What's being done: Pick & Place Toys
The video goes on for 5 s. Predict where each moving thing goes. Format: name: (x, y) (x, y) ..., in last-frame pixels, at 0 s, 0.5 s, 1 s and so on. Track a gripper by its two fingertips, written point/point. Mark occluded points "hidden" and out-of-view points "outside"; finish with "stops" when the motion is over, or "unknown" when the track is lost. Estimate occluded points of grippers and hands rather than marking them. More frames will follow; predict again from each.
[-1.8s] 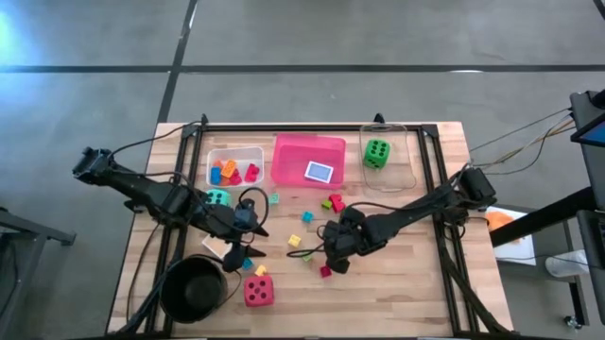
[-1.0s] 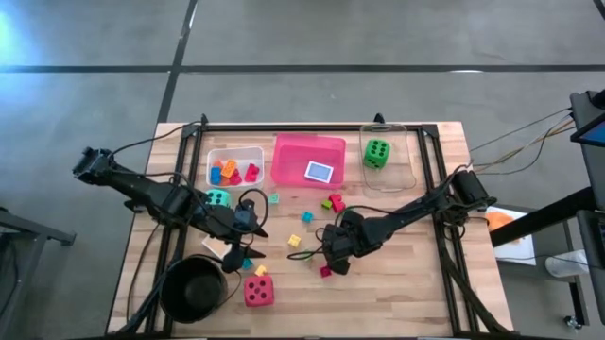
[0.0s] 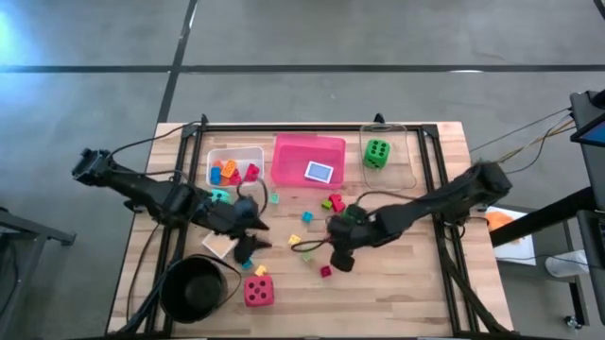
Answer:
orange toy block: hidden (336, 192) (336, 187) (334, 180) (333, 178) (333, 178) (333, 178) (331, 178) hidden hidden hidden
robot's left gripper: (270, 228)/(273, 243) (298, 192)/(299, 194) (313, 182)/(310, 181) (316, 181)/(312, 178) (317, 177)/(312, 173) (331, 181)/(326, 178) (330, 179)/(329, 179) (329, 178)/(329, 178) (311, 163)/(311, 163) (248, 150)/(248, 150) (244, 163)/(244, 163)
robot's right gripper: (331, 242)/(334, 235) (333, 205)/(336, 197) (332, 194)/(335, 185) (329, 191)/(332, 181) (327, 186)/(330, 177) (327, 185)/(330, 176) (327, 186)/(330, 176) (326, 192)/(331, 174) (326, 194)/(335, 169) (331, 196)/(342, 176) (332, 198)/(342, 179)

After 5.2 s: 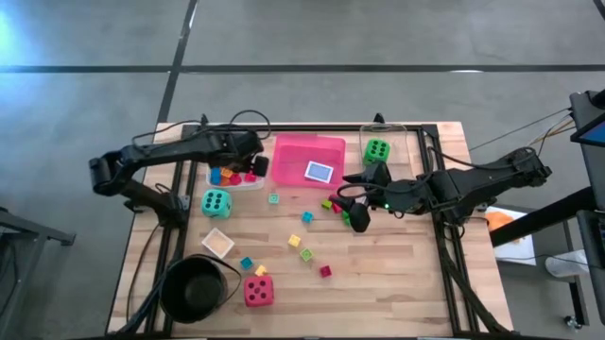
robot's left gripper: (247, 166)/(247, 166) (250, 170)/(250, 170) (248, 166)/(248, 166) (245, 165)/(245, 165) (248, 168)/(248, 168) (249, 172)/(249, 172) (245, 181)/(245, 181) (249, 182)/(249, 182) (248, 183)/(250, 183) (245, 182)/(255, 186) (244, 179)/(259, 185)

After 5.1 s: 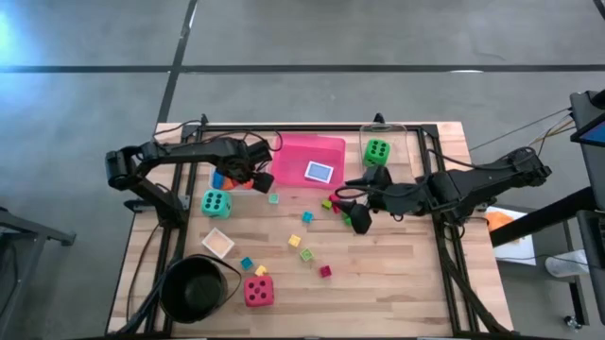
green toy block: (349, 216) (349, 216) hidden hidden hidden hidden hidden hidden (329, 216) (317, 217) (304, 217)
robot's left gripper: (244, 179)/(258, 186) (244, 177)/(258, 184) (259, 180)/(271, 188) (265, 186)/(276, 196) (265, 187)/(275, 197) (265, 187)/(275, 197) (265, 187)/(275, 197) (266, 190)/(275, 200) (286, 195)/(288, 203) (294, 198)/(288, 207) (298, 209)/(286, 218)
robot's right gripper: (334, 202)/(345, 184) (347, 209)/(364, 198) (347, 218)/(365, 207) (344, 224)/(361, 211) (343, 225)/(359, 214) (344, 223)/(355, 216) (349, 223)/(356, 219) (342, 235)/(347, 229) (326, 229)/(328, 220) (311, 235)/(309, 223) (307, 232)/(304, 220)

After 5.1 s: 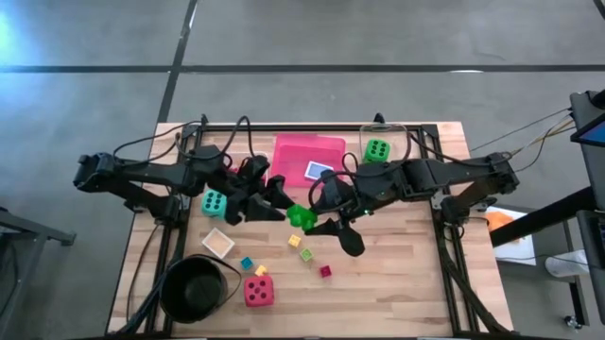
green toy block: (302, 217) (299, 221) (293, 225) (289, 224) (290, 223) (288, 222) hidden hidden hidden (228, 167) (228, 168)
robot's left gripper: (298, 211)/(285, 221) (290, 223)/(279, 230) (284, 227)/(277, 231) (279, 230)/(277, 231) (280, 230)/(280, 230) (277, 228)/(277, 228) (277, 205)/(277, 205) (244, 169)/(244, 169) stops
robot's right gripper: (307, 232)/(304, 220) (305, 234)/(302, 222) (297, 235)/(293, 223) (295, 236)/(288, 220) (297, 241)/(287, 216) (297, 230)/(293, 203) (317, 219)/(325, 198) (330, 229)/(341, 208) (336, 241)/(347, 220) stops

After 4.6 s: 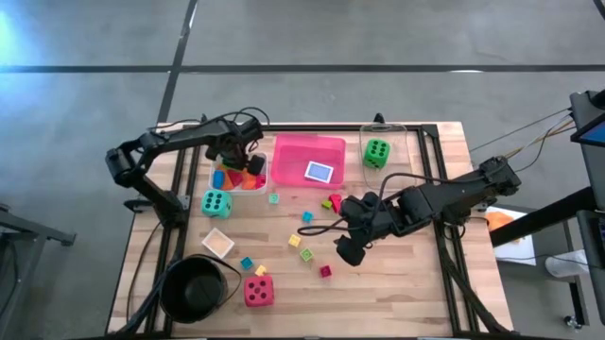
robot's left gripper: (240, 168)/(240, 168) (240, 170)/(240, 170) (235, 171)/(243, 175) (229, 173)/(244, 180) (233, 171)/(248, 180) (254, 234)/(259, 252) (254, 263)/(255, 285) (256, 278)/(257, 301) (259, 274)/(261, 296) (258, 279)/(258, 300) (256, 285)/(256, 301)
robot's right gripper: (336, 242)/(347, 221) (336, 241)/(347, 220) (336, 241)/(347, 219) (336, 241)/(347, 219) (336, 241)/(346, 219) (340, 241)/(350, 218) (358, 246)/(368, 224) (370, 255)/(379, 231) (371, 256)/(378, 231) (381, 262)/(388, 235) (381, 262)/(387, 236)

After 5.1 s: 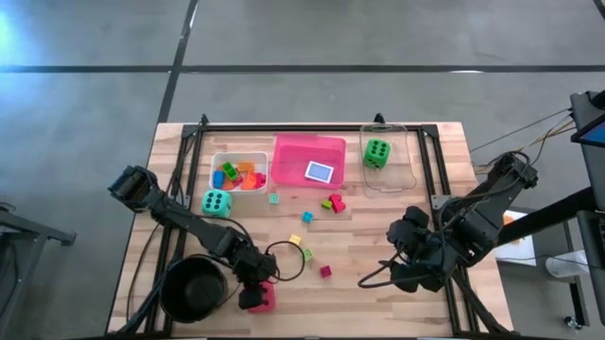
large pink die: (261, 296) (269, 297) (292, 278) (317, 241) (325, 229) (327, 225) (327, 224) (327, 223) (326, 227) (328, 217) (334, 203)
robot's left gripper: (257, 288)/(258, 299) (265, 290)/(266, 299) (288, 270)/(289, 277) (310, 231)/(311, 235) (316, 219)/(315, 224) (317, 216)/(316, 220) (317, 214)/(316, 218) (317, 211)/(316, 215) (319, 207)/(316, 219) (314, 199)/(315, 206) (278, 180)/(280, 190)
robot's right gripper: (381, 262)/(387, 235) (378, 257)/(385, 231) (374, 247)/(380, 219) (359, 248)/(362, 218) (344, 247)/(343, 216) (335, 243)/(334, 212) (326, 234)/(326, 209) (324, 224)/(324, 213) (329, 230)/(329, 219) (332, 231)/(333, 223) (335, 197)/(338, 191)

